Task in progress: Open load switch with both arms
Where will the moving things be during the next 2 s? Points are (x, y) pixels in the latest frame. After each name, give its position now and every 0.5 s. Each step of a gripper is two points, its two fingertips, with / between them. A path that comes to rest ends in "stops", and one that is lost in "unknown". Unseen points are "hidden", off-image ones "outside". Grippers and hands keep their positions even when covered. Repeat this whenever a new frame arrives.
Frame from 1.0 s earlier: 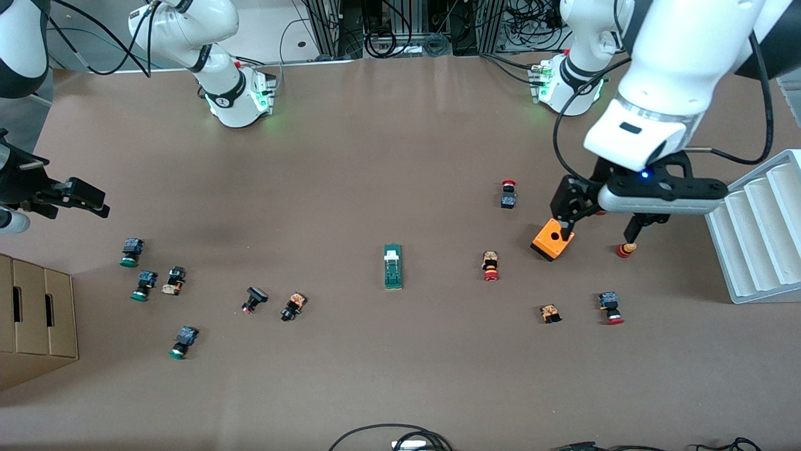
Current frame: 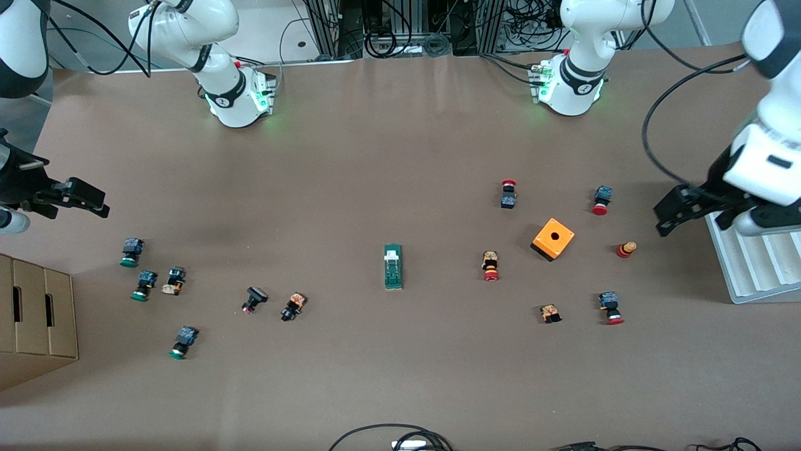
robot's left gripper: (661, 233)/(715, 226) (712, 204)/(763, 197) (700, 189)/(751, 183) (696, 193)/(746, 187) (680, 203)/(729, 198)

